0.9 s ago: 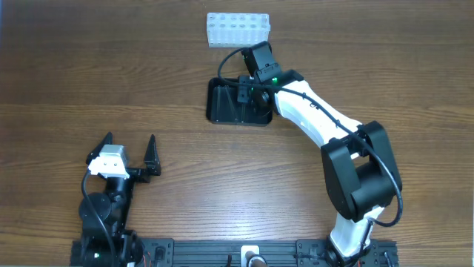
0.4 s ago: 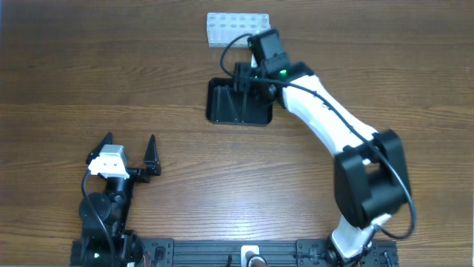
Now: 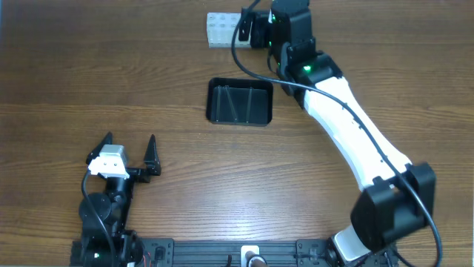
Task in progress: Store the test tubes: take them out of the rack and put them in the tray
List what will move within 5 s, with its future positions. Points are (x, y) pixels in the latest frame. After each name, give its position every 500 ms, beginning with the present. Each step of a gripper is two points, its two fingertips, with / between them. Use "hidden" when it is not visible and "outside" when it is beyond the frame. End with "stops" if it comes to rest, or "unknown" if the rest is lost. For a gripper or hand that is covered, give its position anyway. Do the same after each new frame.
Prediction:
clear test tube: (249, 105) (261, 105) stops
robot's right gripper: (245, 9)/(284, 9) (251, 21)/(285, 21) (254, 17)/(284, 17) (257, 17)/(280, 17) (257, 17)/(278, 15) (260, 18)/(274, 17) (263, 17)/(270, 17) (265, 17)/(268, 17) (264, 16)/(267, 16) outside (266, 62)/(268, 62)

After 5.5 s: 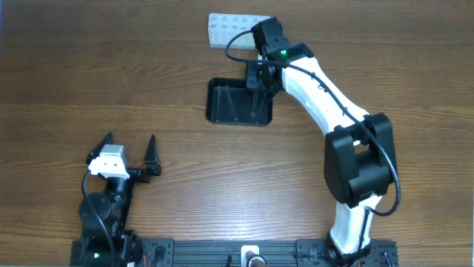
robot's right gripper: (256, 82)/(258, 83) (258, 91)/(260, 91) (253, 92)/(264, 93) (265, 38)/(307, 32) (337, 103)/(386, 103) (331, 143)/(373, 145) (328, 141)/(369, 143) (332, 135)/(374, 136) stops

